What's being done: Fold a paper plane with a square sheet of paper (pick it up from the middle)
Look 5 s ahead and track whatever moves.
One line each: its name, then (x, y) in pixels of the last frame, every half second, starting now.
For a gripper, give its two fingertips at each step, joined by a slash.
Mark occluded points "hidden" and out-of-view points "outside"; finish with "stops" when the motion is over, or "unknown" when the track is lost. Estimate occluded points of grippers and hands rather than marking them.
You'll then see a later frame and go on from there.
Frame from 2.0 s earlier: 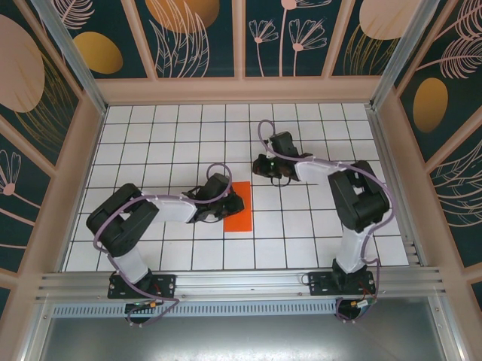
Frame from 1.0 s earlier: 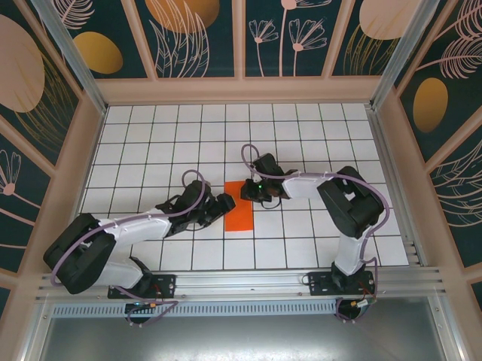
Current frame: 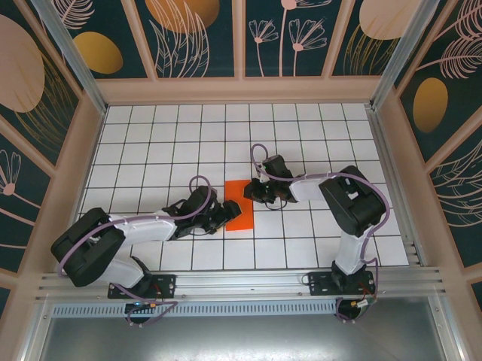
robot's left gripper: (226, 222)/(240, 213) (230, 222)/(238, 215) (231, 221)/(237, 217) (239, 214)/(246, 209) (242, 210)/(253, 203) (243, 207)/(249, 203) (243, 206)/(249, 203) (239, 203)/(246, 199) (241, 204)/(247, 201) (243, 205)/(247, 203) (244, 207)/(247, 205)
robot's right gripper: (245, 195)/(246, 196) (246, 195)/(246, 195) (248, 213)/(249, 213) (248, 213)/(248, 213) (255, 196)/(257, 197) (256, 198)/(262, 201) (255, 202)/(257, 204) (253, 203)/(253, 203) stops

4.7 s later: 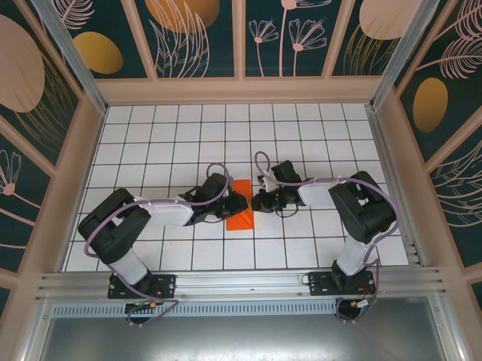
robot's right gripper: (250, 208)/(250, 208) (252, 205)/(252, 205) (252, 205)/(252, 205) (253, 205)/(253, 205) (252, 205)/(253, 205) (254, 197)/(256, 198) (255, 202)/(258, 202) (250, 201)/(255, 202) (249, 198)/(255, 200) (249, 200)/(250, 200) (246, 202)/(249, 203)

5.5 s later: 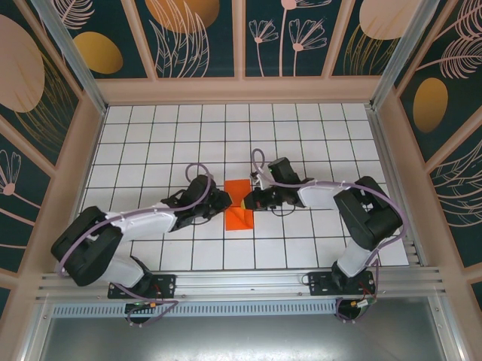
robot's left gripper: (226, 203)/(230, 200) (220, 204)/(224, 202) (233, 206)/(236, 204) (240, 206)/(242, 204) (241, 208)/(243, 207) (242, 207)/(244, 206) (243, 208)/(245, 206) (243, 209)/(245, 208) stops
robot's right gripper: (242, 206)/(242, 206) (240, 206)/(240, 206) (245, 203)/(245, 203) (248, 203)/(248, 203) (250, 207)/(251, 207) (249, 203)/(249, 203) (250, 203)/(250, 203) (249, 202)/(249, 202) (249, 203)/(250, 203) (249, 203)/(250, 203) (249, 195)/(252, 195)

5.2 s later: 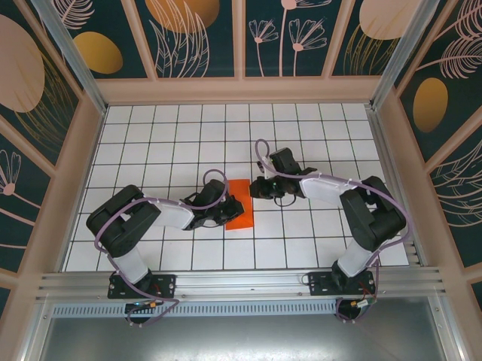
robot's left gripper: (241, 211)/(243, 210) (241, 211)/(243, 211) (240, 205)/(241, 204) (237, 209)/(239, 208) (226, 204)/(228, 204) (231, 193)/(231, 193) (234, 203)/(234, 203) stops
robot's right gripper: (250, 193)/(251, 193) (248, 205)/(248, 205) (249, 206)/(249, 206) (249, 206)/(249, 206) (249, 206)/(249, 206) (249, 206)/(249, 206) (249, 205)/(249, 205) (246, 201)/(246, 201) (246, 209)/(247, 209) (240, 212)/(240, 212) (240, 214)/(241, 214)

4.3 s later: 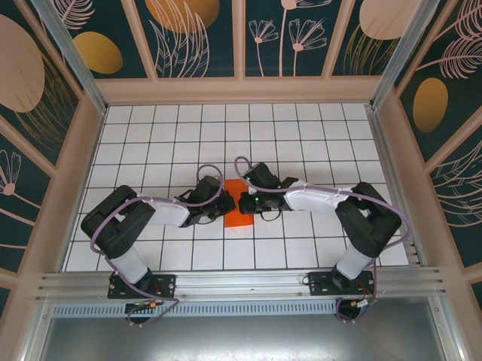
robot's left gripper: (233, 205)/(234, 205) (233, 205)/(234, 204) (233, 205)/(233, 204) (233, 204)/(233, 204) (233, 204)/(233, 204) (233, 205)/(234, 204) (233, 205)/(234, 204) (242, 210)/(243, 210) (243, 213)/(243, 212) (242, 212)/(243, 212) (230, 205)/(230, 205)
robot's right gripper: (242, 208)/(242, 208) (241, 214)/(241, 214) (241, 214)/(241, 214) (249, 222)/(250, 222) (258, 223)/(259, 223) (247, 211)/(247, 211) (251, 218)/(251, 218) (251, 218)/(251, 217) (249, 214)/(249, 214) (251, 222)/(251, 222) (250, 221)/(250, 221)

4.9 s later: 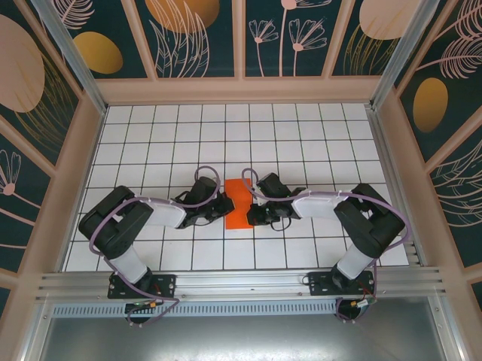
orange folded paper: (239, 204) (239, 204) (240, 205) (240, 205) (240, 205) (240, 204) (240, 204) (241, 203) (242, 202) (241, 202) (214, 168)
robot's left gripper: (232, 206)/(232, 206) (212, 197)/(215, 196) (199, 184)/(217, 173) (205, 195)/(220, 184) (210, 199)/(224, 189) (223, 205)/(234, 198) (234, 203)/(242, 197) (238, 203)/(244, 198) (240, 202)/(246, 200) (240, 200)/(241, 200) (216, 166)/(217, 166)
robot's right gripper: (250, 222)/(250, 222) (250, 221)/(250, 221) (247, 186)/(259, 188) (246, 196)/(255, 197) (248, 205)/(249, 205) (253, 200)/(253, 200) (253, 199)/(253, 199) (251, 196)/(258, 198) (256, 186)/(267, 190) (261, 180)/(273, 186) (269, 172)/(283, 179)

